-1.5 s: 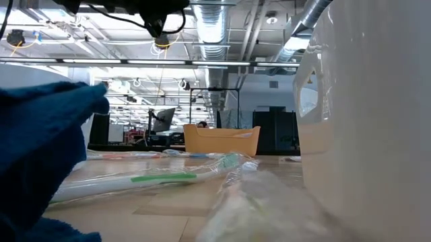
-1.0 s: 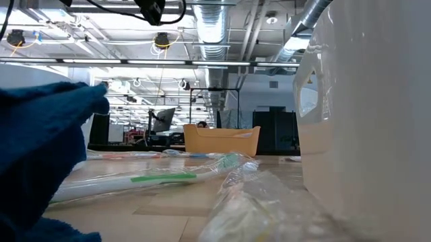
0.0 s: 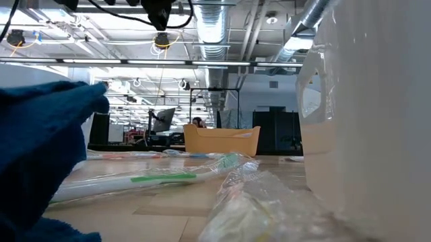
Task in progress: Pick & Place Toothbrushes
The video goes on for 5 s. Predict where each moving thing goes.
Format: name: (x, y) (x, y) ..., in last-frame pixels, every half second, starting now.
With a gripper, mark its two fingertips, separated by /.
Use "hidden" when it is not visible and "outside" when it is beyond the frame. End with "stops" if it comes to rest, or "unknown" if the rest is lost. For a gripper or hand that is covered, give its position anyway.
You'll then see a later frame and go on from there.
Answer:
wrapped red toothbrush: (122, 155) (122, 155) (122, 155) (122, 155) (122, 155) (122, 155) (122, 155) (122, 155) (122, 155) (120, 154) (133, 134)
robot's left gripper: outside outside outside outside (197, 21)/(195, 13) (184, 65)/(187, 62) (162, 99)/(165, 98) (142, 122)/(145, 121) (125, 154)/(128, 154) (120, 162)/(121, 162) (136, 134)/(136, 133)
robot's right gripper: outside outside outside outside (342, 79)/(327, 85) (292, 69)/(282, 78) (252, 25)/(249, 32) outside outside outside (262, 18)/(255, 28)

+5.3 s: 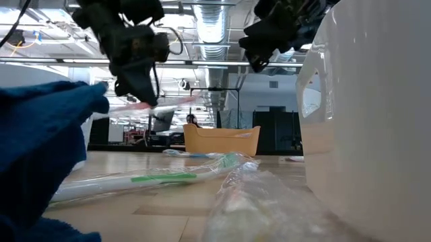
wrapped red toothbrush: (147, 106) (164, 101) (180, 93) (191, 86) (195, 82) (197, 82) (234, 56) hidden hidden hidden hidden
robot's left gripper: (153, 108)/(153, 108) (170, 101)/(170, 101) (196, 88)/(197, 88) (203, 82)/(204, 81) (206, 78)/(206, 78) (207, 79)/(207, 75) (203, 10)/(201, 1) (188, 8)/outside outside outside outside
robot's right gripper: (245, 34)/(238, 43) (236, 50)/(229, 55) (234, 65)/(229, 69) (233, 65)/(228, 69) (233, 66)/(229, 69) (234, 71)/(233, 72) (260, 54)/(259, 55) outside outside outside outside

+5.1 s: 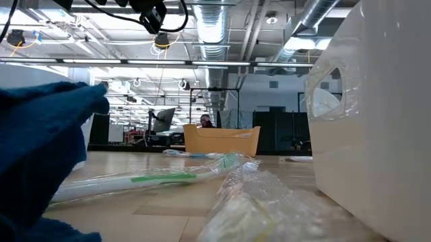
robot's left gripper: outside outside outside outside outside outside outside (181, 13)/(177, 5) (189, 30)/(188, 24) (193, 65)/(194, 62) (184, 116)/(188, 114)

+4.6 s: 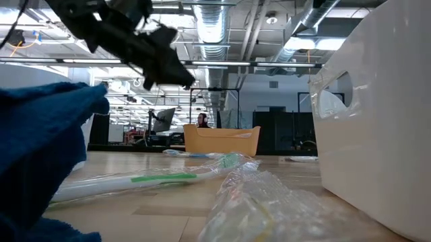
robot's left gripper: (193, 79)/(195, 76) (179, 121)/(183, 119) (179, 128)/(179, 128) (182, 149)/(182, 149) (181, 146)/(181, 146) (210, 92)/(211, 91) (215, 92)/(215, 92) (212, 108)/(215, 105) (210, 109)/(213, 108) (215, 123)/(218, 123) (209, 143)/(212, 144)
robot's right gripper: outside (278, 1)/(278, 2) (278, 4)/(278, 4) (278, 4)/(278, 4) (278, 8)/(278, 9) stops

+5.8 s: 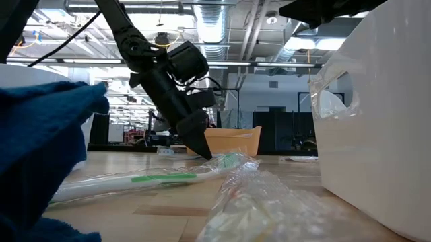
wrapped blue toothbrush: (199, 155) (199, 155) (200, 119) (179, 73) (137, 47) (107, 16) hidden hidden hidden hidden hidden
robot's left gripper: (206, 155)/(210, 157) (206, 157)/(206, 157) (213, 129)/(213, 129) (188, 73)/(189, 73) (150, 46)/(150, 46) outside (18, 35)/(19, 34) outside outside outside outside
robot's right gripper: (279, 12)/(278, 12) (279, 12)/(279, 13) (279, 15)/(279, 15) (279, 16)/(279, 16) (279, 16)/(279, 17) (282, 29)/(282, 29) (287, 41)/(287, 41) (289, 46)/(289, 46) (290, 48)/(290, 48) stops

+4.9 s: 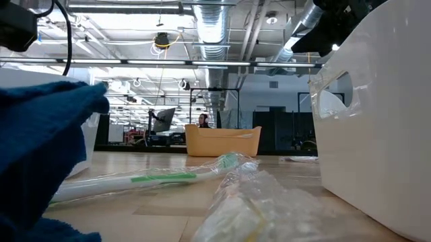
robot's left gripper: outside (12, 87)/(25, 71) (75, 56)/(83, 39) (144, 25)/(150, 8) (193, 0)/outside (195, 25)/(199, 20) (195, 42)/(199, 37) (195, 44)/(199, 39) (201, 69)/(205, 65) stops
robot's right gripper: (291, 50)/(291, 50) (291, 50)/(291, 50) (291, 50)/(291, 50) (290, 47)/(290, 48) (290, 47)/(290, 48) (289, 46)/(289, 46) (286, 43)/(286, 43) (284, 51)/(284, 52) (317, 94)/(317, 95) (321, 97)/(321, 97) (343, 130)/(343, 130)

